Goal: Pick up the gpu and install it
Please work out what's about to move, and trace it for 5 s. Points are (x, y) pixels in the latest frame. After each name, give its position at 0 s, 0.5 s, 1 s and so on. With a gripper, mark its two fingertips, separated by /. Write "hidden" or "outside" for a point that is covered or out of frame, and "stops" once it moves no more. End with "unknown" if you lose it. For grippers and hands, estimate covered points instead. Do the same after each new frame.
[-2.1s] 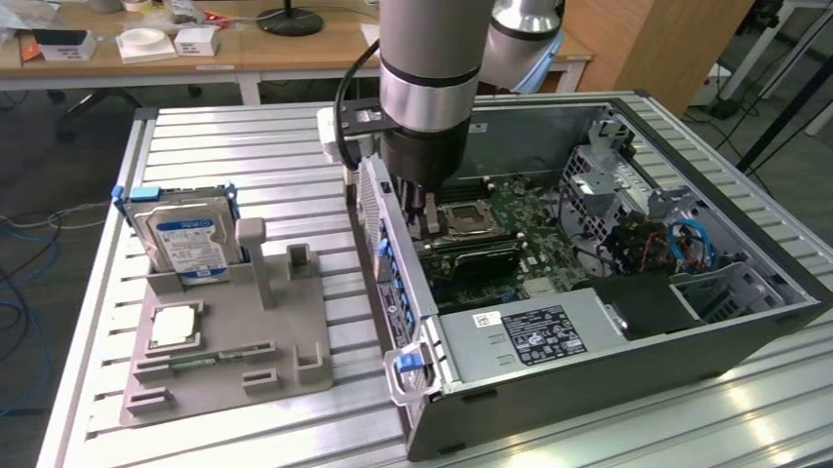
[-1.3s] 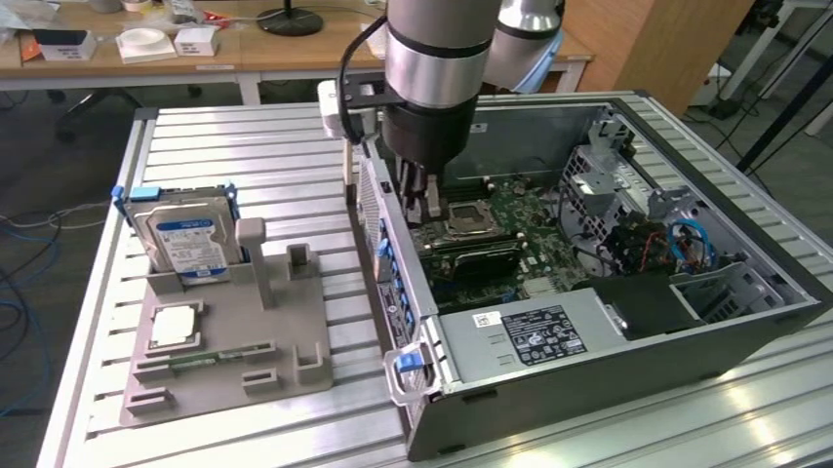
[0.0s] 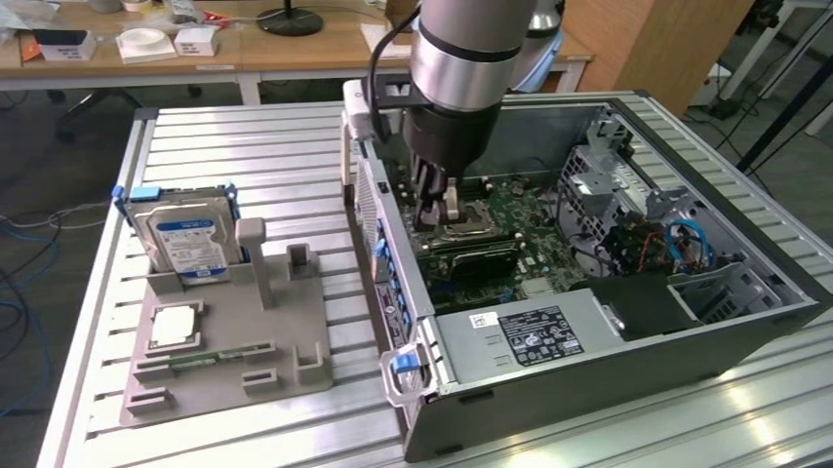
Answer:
gripper: (422, 227)/(422, 228) (424, 234)/(424, 235) (424, 240)/(424, 241) (422, 240)/(423, 240) (420, 239)/(420, 240) (418, 238)/(419, 239) (416, 238)/(417, 239) (414, 239)/(414, 240) stops

